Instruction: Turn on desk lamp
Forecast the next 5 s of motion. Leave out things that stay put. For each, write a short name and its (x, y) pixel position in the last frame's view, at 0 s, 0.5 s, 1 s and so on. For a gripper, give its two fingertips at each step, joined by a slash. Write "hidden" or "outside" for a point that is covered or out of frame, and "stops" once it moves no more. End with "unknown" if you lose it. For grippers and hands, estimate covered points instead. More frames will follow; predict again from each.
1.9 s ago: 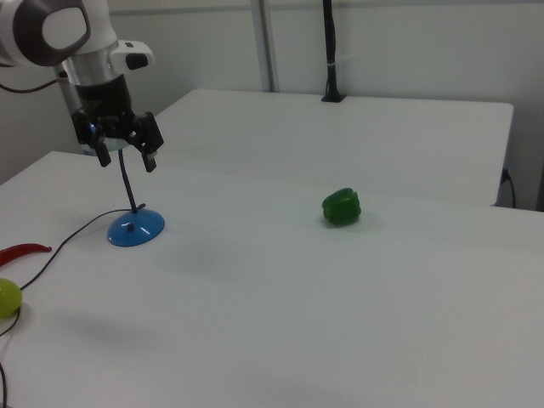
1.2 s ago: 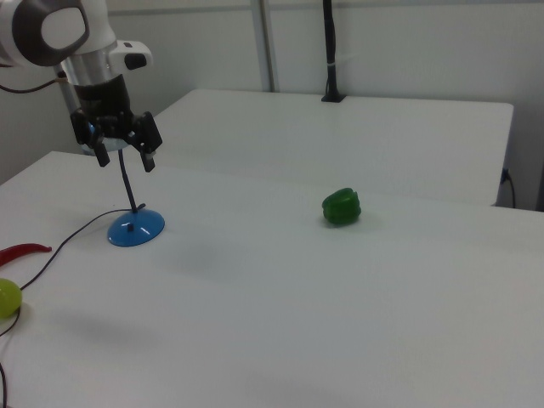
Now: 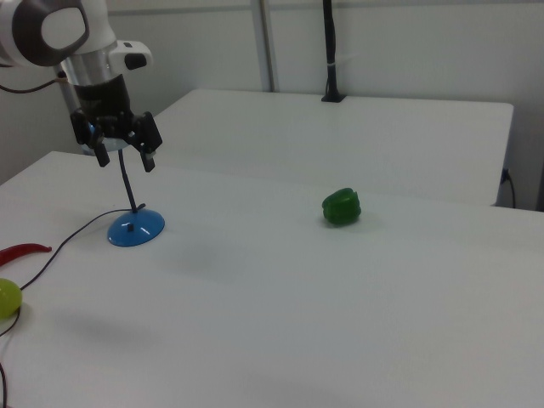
gripper: (150, 169)/(109, 165) (144, 173)/(115, 170) (129, 175)/(128, 175) (128, 180)/(127, 180) (122, 193)/(122, 193) (121, 204)/(121, 204) (129, 210)/(129, 210) (132, 224)/(131, 224) stops

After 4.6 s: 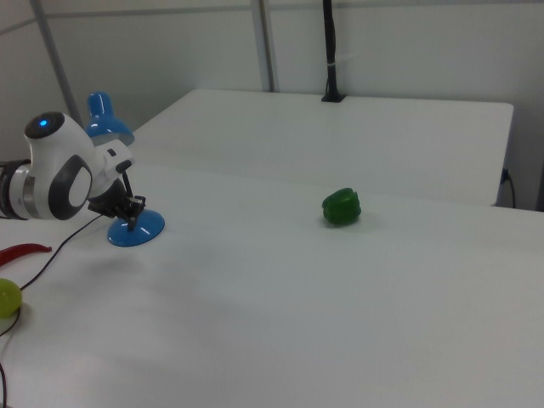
gripper: (134, 222)/(134, 222) (132, 224)/(131, 224) (136, 218)/(136, 218) (133, 225)/(133, 225) (130, 223)/(130, 223) (130, 223)/(129, 223) (130, 222)/(130, 222) (130, 222)/(130, 222) (115, 229)/(114, 229) (111, 226)/(92, 224) (112, 199)/(76, 192)

